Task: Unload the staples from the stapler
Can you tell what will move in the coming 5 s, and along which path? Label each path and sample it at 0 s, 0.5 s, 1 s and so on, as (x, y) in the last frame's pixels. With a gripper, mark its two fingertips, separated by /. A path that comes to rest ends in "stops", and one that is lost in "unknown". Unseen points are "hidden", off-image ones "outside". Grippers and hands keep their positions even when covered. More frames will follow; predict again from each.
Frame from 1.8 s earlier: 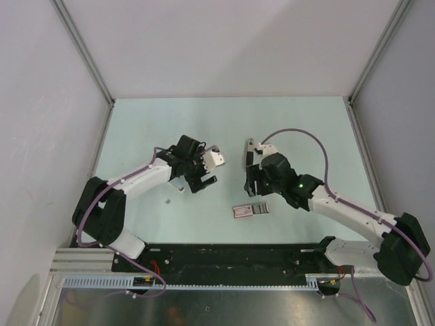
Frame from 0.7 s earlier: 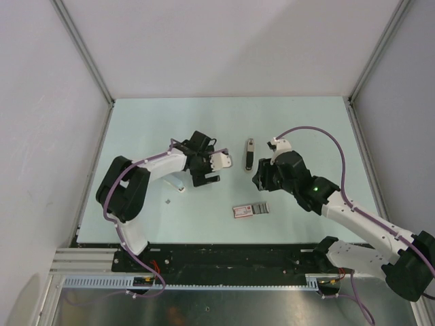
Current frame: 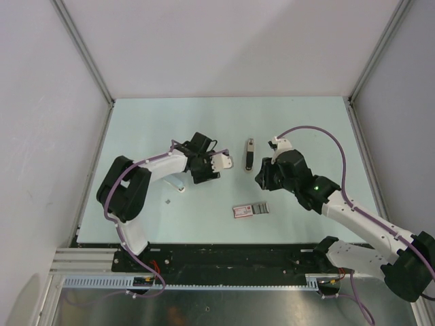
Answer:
small gray staple strip: hidden hidden hidden (231, 140) (236, 137) (242, 135) (245, 138) (246, 140) (246, 141) (252, 147) (258, 153)
robot's left gripper: (202, 168)/(204, 180) (202, 174)/(203, 177) (201, 177)/(201, 179) (219, 153)/(220, 154) (241, 126)/(241, 126) (244, 134)/(244, 134) (246, 131)/(246, 131) (248, 136)/(248, 135) (249, 137)/(249, 137) (245, 138)/(248, 137) (211, 124)/(222, 126)
robot's right gripper: (256, 178)/(261, 177) (258, 177)/(261, 177) (260, 176)/(263, 176) (258, 175)/(262, 174) (248, 156)/(257, 152) (247, 143)/(253, 140) (243, 143)/(248, 142) (243, 142)/(247, 141) (244, 141)/(245, 141) (246, 143)/(247, 143) (262, 173)/(264, 173)

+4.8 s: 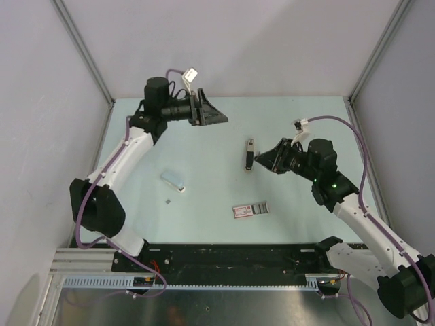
small gray staple strip: (258, 153) hidden hidden hidden hidden hidden hidden hidden hidden hidden (260, 208)
robot's left gripper: (221, 120)/(229, 120) (201, 143)/(214, 148) (203, 146)/(217, 154) (203, 147)/(217, 154) (203, 146)/(217, 154) (203, 146)/(216, 153) (202, 145)/(216, 153) (202, 145)/(216, 152) (202, 144)/(216, 152) (202, 144)/(216, 152) (213, 158)/(225, 170)
robot's right gripper: (255, 157)/(256, 157) (265, 199)/(267, 199) (262, 204)/(264, 203) (260, 207)/(263, 206) (259, 210)/(261, 209) (259, 211)/(261, 210) (259, 210)/(262, 209) (259, 210)/(261, 209) (258, 211)/(263, 210) (258, 208)/(262, 207) (270, 194)/(271, 194)

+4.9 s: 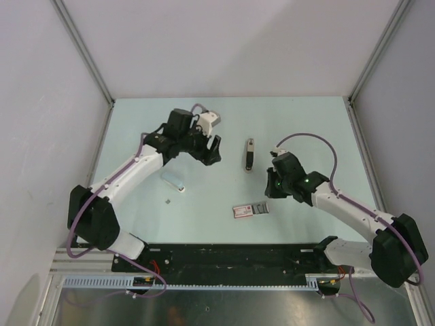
robot's left gripper: (208, 149)/(221, 159) (218, 180)/(225, 195) (223, 187)/(228, 203) (227, 191)/(230, 208) stops
robot's right gripper: (266, 193)/(267, 193) (271, 209)/(272, 209) (268, 205)/(269, 206) (269, 207)/(270, 208) (266, 209)/(267, 209) (263, 207)/(264, 207) (259, 209)/(259, 209) (265, 202)/(265, 202) (265, 207)/(267, 207) (261, 208)/(262, 208) (254, 210)/(255, 211)

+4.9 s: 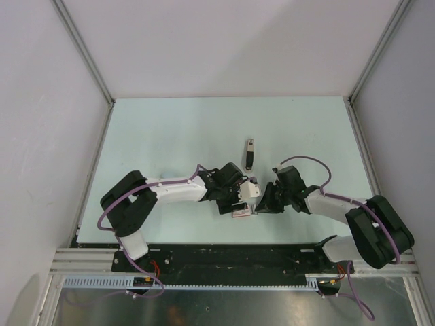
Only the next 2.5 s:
robot's left gripper: (229, 193)/(231, 210) (229, 193)/(231, 210) (229, 193)/(231, 209) (229, 192)/(231, 209) (228, 192)/(231, 209) (213, 159)/(222, 180)
robot's right gripper: (256, 210)/(256, 210) (250, 210)/(251, 210) (252, 211)/(256, 212) (253, 210)/(253, 210) (251, 210)/(252, 210) (252, 193)/(268, 198)

